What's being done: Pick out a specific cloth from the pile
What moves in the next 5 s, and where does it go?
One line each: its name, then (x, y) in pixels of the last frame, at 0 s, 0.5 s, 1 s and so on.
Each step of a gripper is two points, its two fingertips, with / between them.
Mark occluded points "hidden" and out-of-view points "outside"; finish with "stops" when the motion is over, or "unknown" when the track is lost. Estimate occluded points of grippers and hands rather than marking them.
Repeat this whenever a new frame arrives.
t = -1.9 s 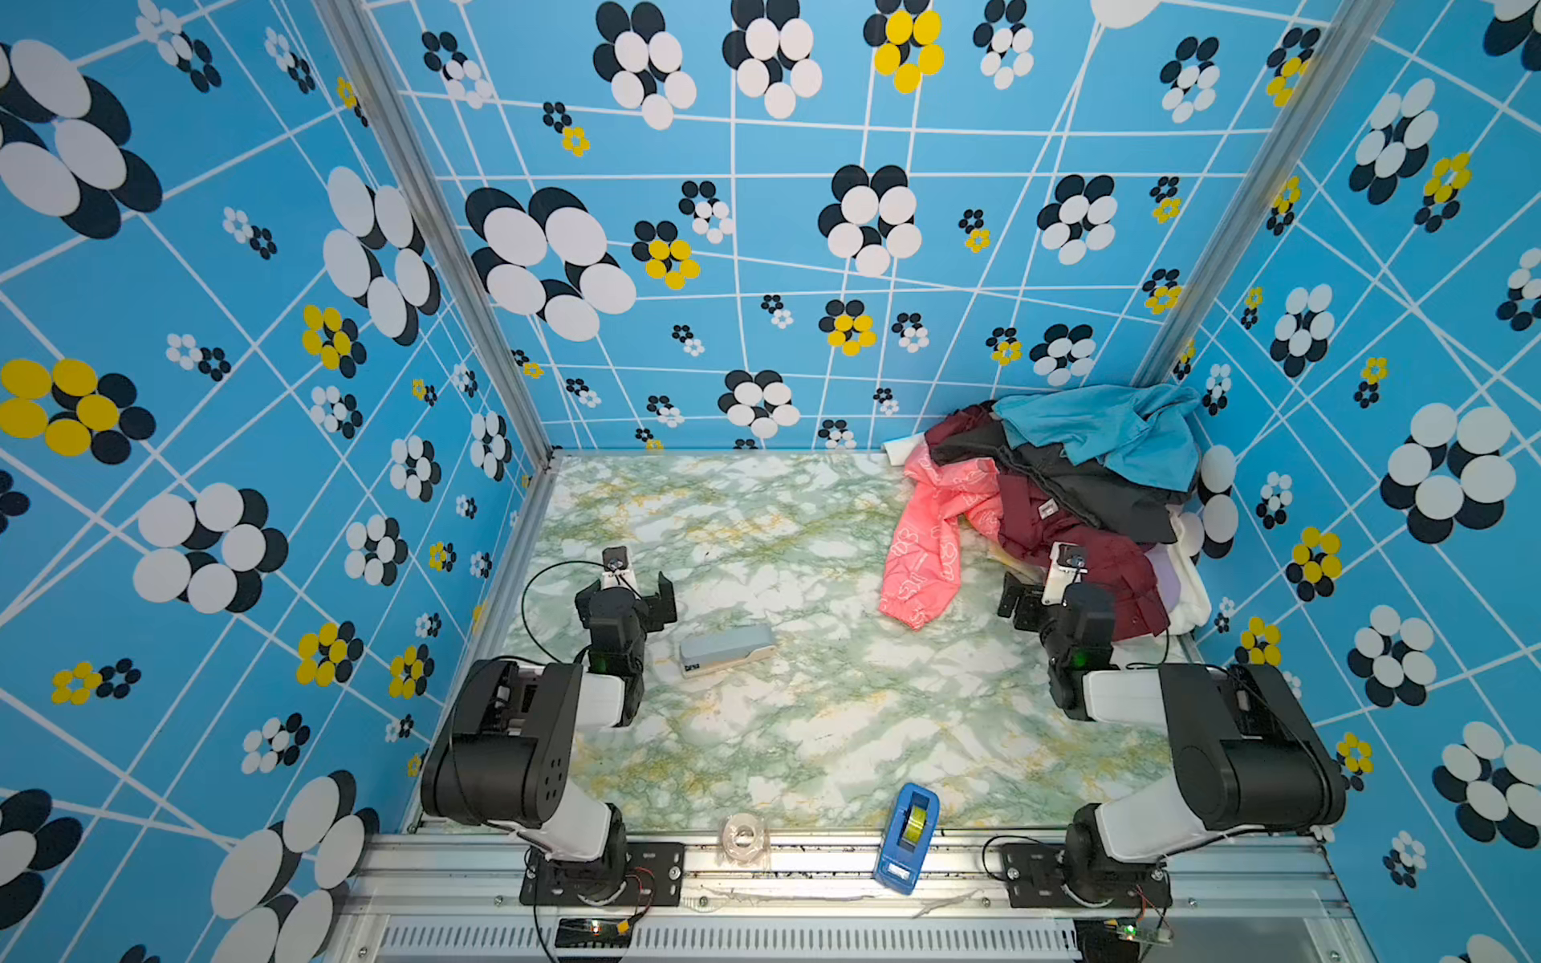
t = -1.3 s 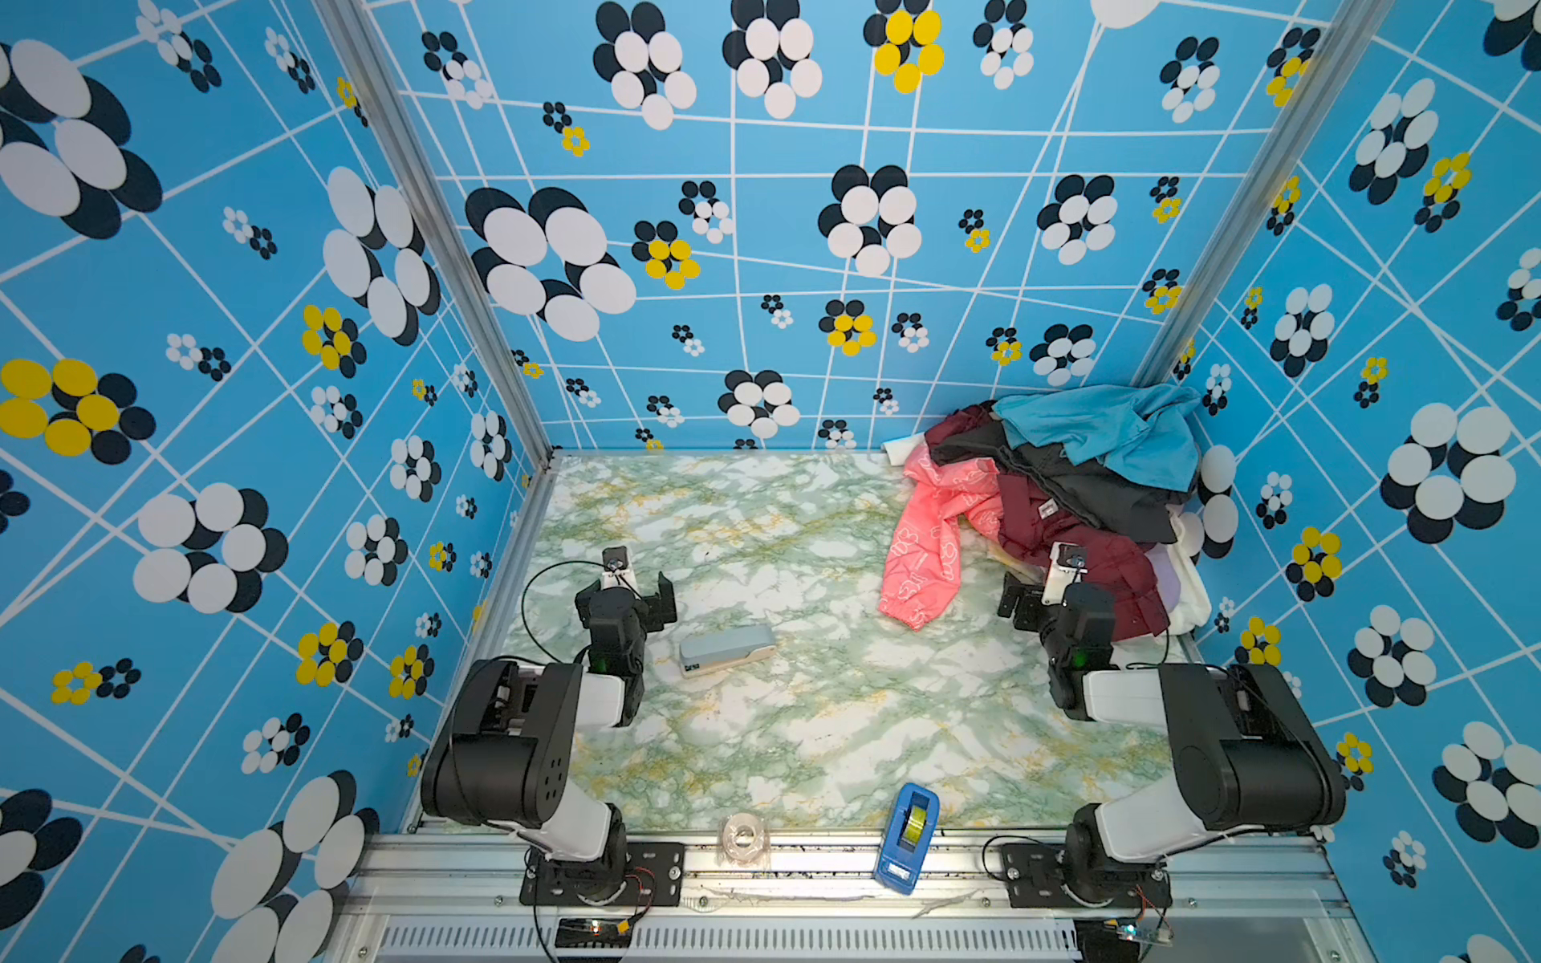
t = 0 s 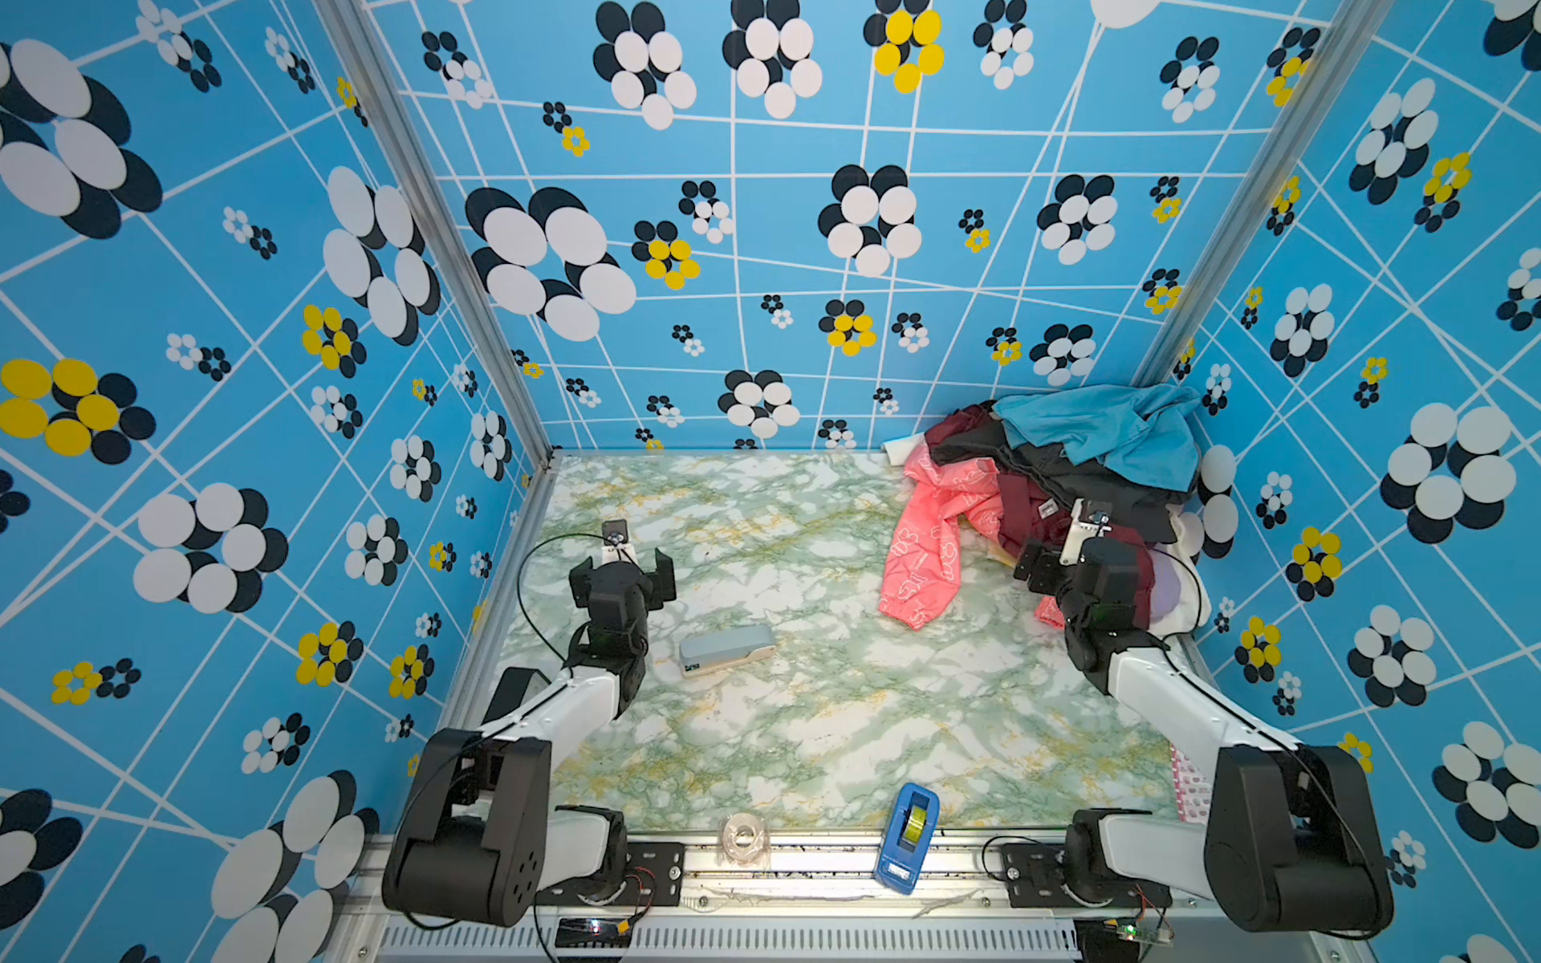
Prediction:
pink patterned cloth: (944, 530) (944, 530) (944, 530) (944, 530) (944, 530) (944, 530) (944, 530) (944, 530) (962, 541) (979, 529) (996, 516)
dark grey cloth: (1074, 481) (1074, 481) (1074, 481) (1074, 481) (1074, 481) (1074, 481) (1074, 481) (1074, 481) (1087, 475) (1101, 475) (1114, 477)
robot's left gripper: (596, 559)/(657, 553) (624, 548)/(686, 545) (664, 561)/(725, 561) (674, 565)/(735, 566) stops
robot's right gripper: (1026, 539)/(1084, 549) (1010, 508)/(1067, 517) (960, 484)/(998, 489) (948, 476)/(983, 484) (955, 477)/(995, 489) (947, 468)/(985, 482) (954, 477)/(972, 484) (969, 489)/(970, 489) (1010, 446)/(1011, 447) (1038, 419)/(1038, 420) (1062, 378)/(1062, 379)

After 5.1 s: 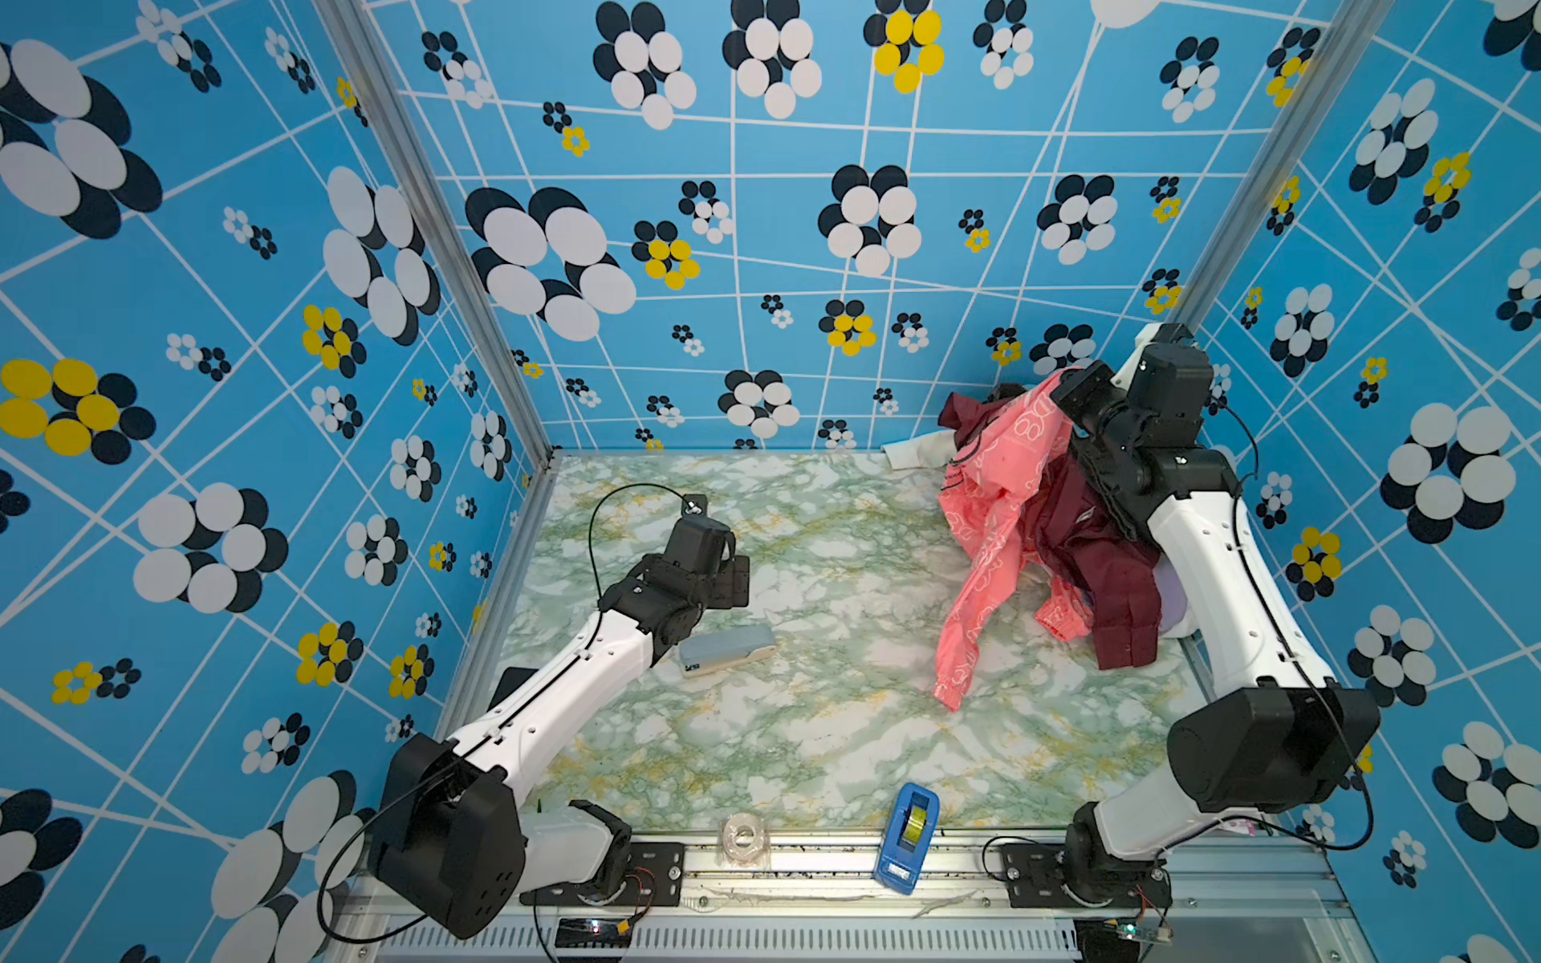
pink patterned cloth: (1002, 510) (1022, 499) (1028, 482) (1043, 470) (1037, 476) (1014, 497) (939, 491) (895, 483) (867, 482) (839, 492) (816, 504)
maroon cloth: (1083, 534) (1089, 543) (1091, 549) (1096, 552) (1096, 566) (1092, 588) (1080, 592) stops
dark grey cloth: (1117, 477) (1130, 487) (1136, 492) (1133, 496) (1112, 505) (1076, 518) (1058, 512) (1053, 509) stops
teal cloth: (1136, 433) (1139, 438) (1138, 441) (1134, 442) (1122, 446) (1104, 452) (1094, 453) stops
robot's right gripper: (1066, 373)/(1066, 373) (1082, 348)/(1082, 349) (1091, 324)/(1092, 324) (1112, 286)/(1113, 287) (1167, 222)/(1167, 223) (1147, 218)/(1147, 218) (970, 262)/(970, 262) (914, 260)/(914, 260) (861, 259)/(861, 260) (803, 281)/(803, 282) (776, 281)/(776, 281)

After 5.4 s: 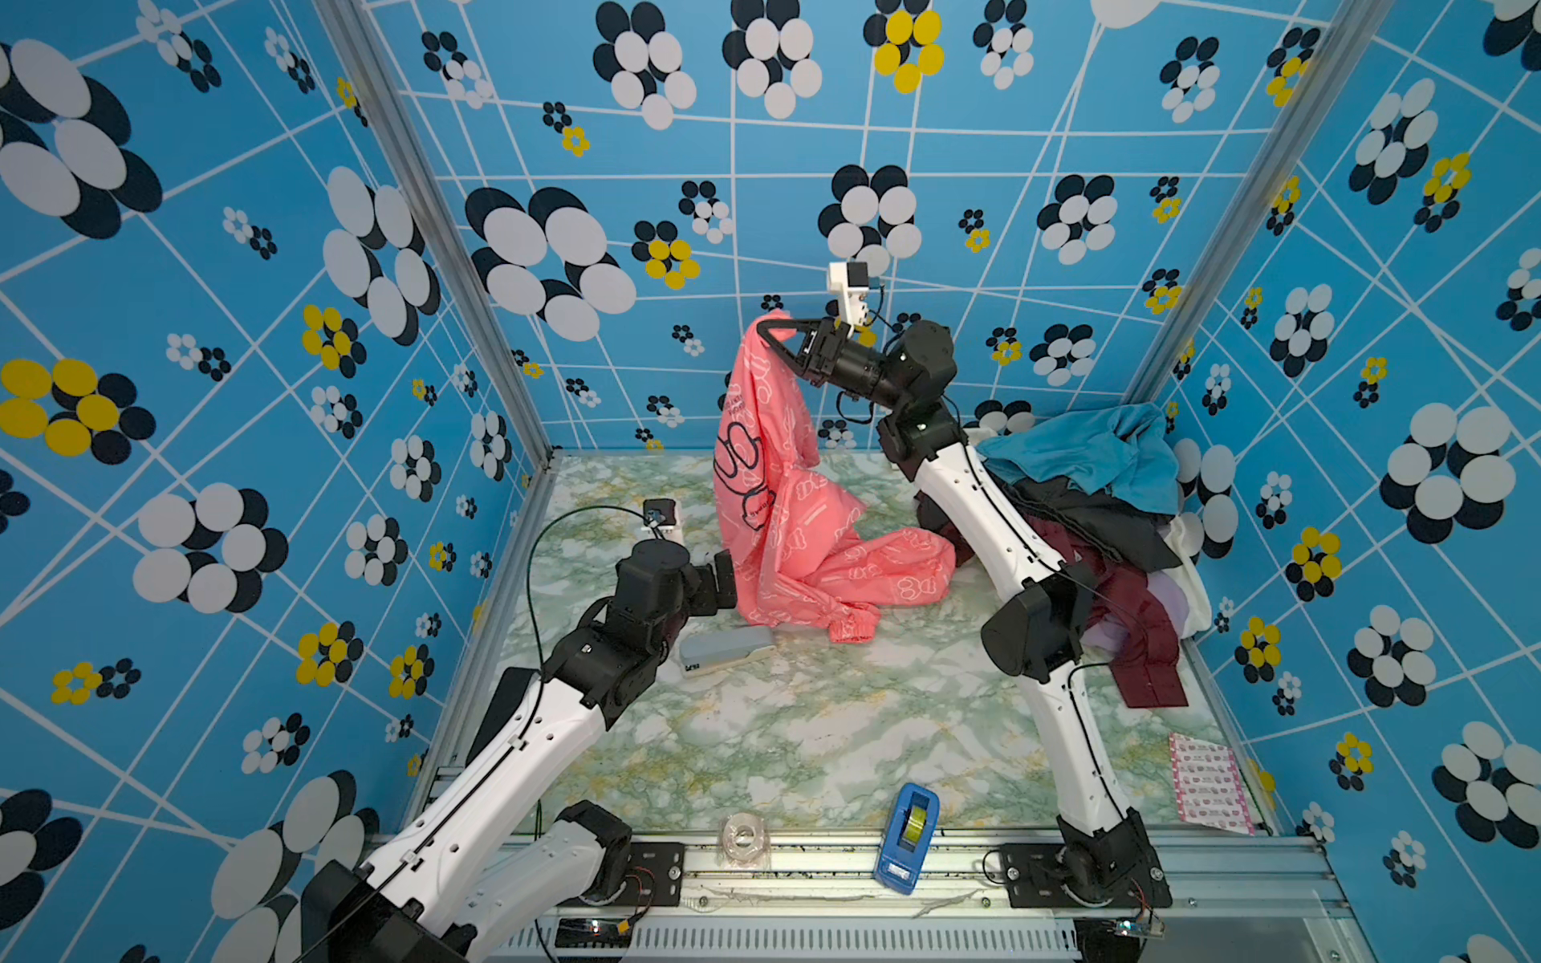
pink patterned cloth: (799, 513) (804, 544) (811, 559) (804, 556) (789, 546) (766, 534) (731, 529) (710, 537) stops
robot's right gripper: (759, 325)/(759, 325) (797, 429)/(798, 430) (850, 530)/(850, 531) (843, 583)/(874, 589) (814, 576)/(840, 587) (772, 553)/(794, 566) (718, 560)/(737, 569) (691, 579)/(712, 589) (702, 547)/(726, 554) (753, 554)/(775, 561) (727, 488)/(742, 499)

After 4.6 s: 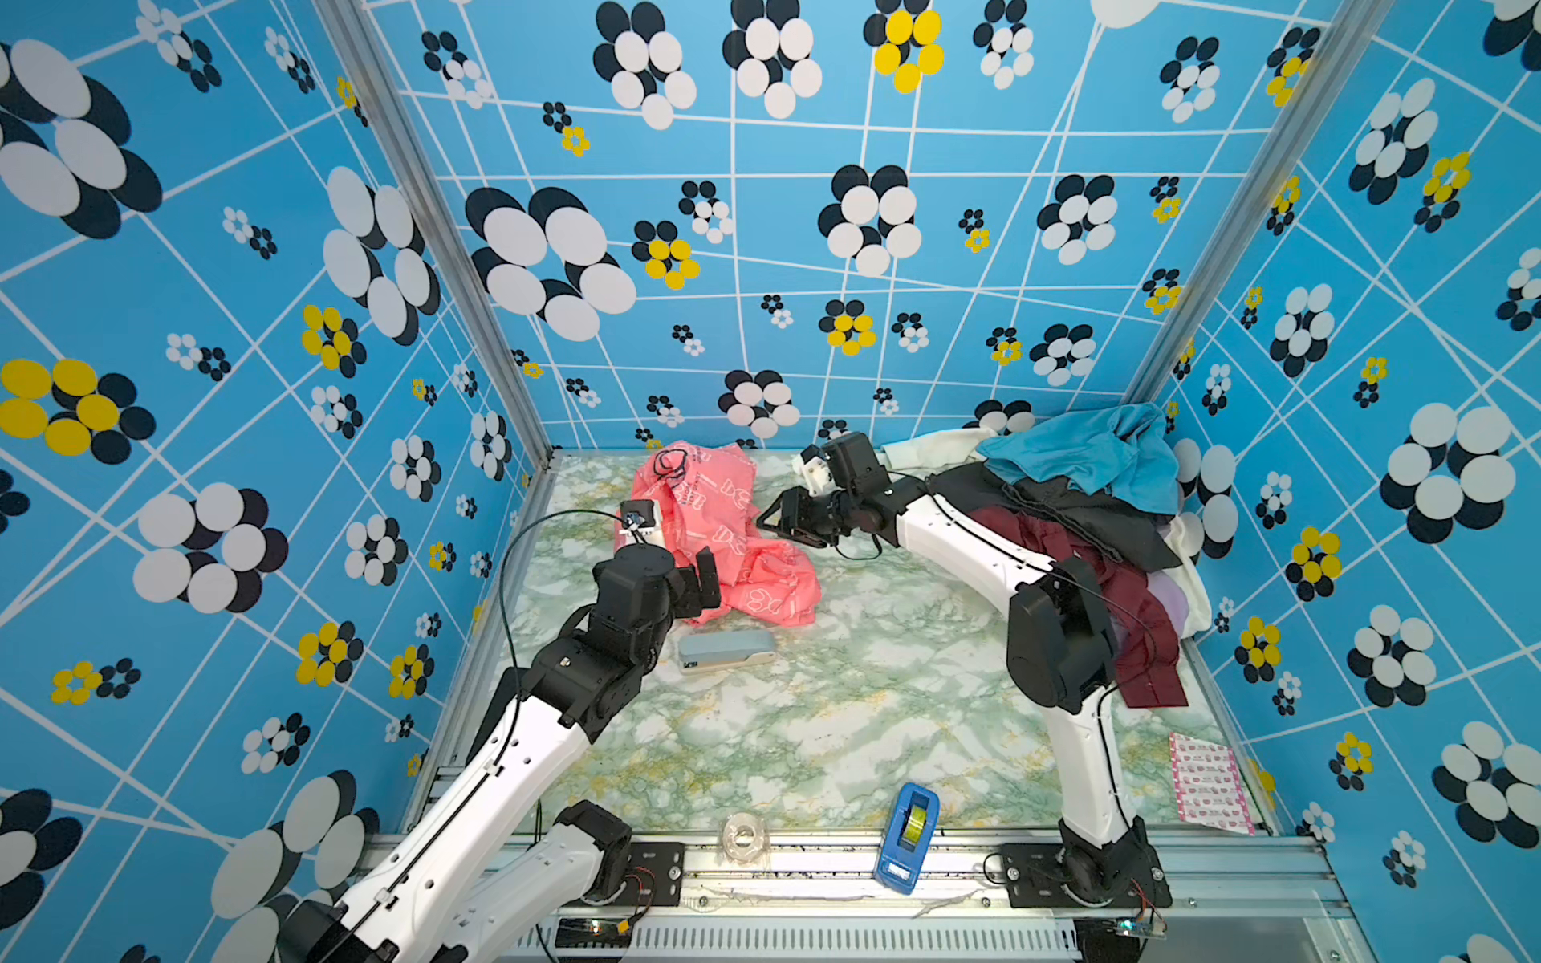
pink patterned cloth: (715, 537) (710, 539) (689, 548) (678, 553) stops
robot's left gripper: (640, 557)/(707, 552) (634, 559)/(703, 553) (627, 562)/(696, 556) (624, 567)/(693, 561) (620, 568)/(690, 561) (612, 579)/(678, 575) (596, 589)/(658, 582) (606, 598)/(665, 593) (603, 583)/(661, 578) stops
robot's right gripper: (757, 524)/(777, 533) (724, 502)/(739, 514) (689, 529)/(703, 543) (675, 534)/(691, 551) (698, 499)/(735, 515) (907, 531)/(959, 540) (1010, 573)/(1070, 585) (1027, 578)/(1086, 593) (1030, 570)/(1088, 586) (1015, 580)/(1072, 591) (1013, 580)/(1069, 589)

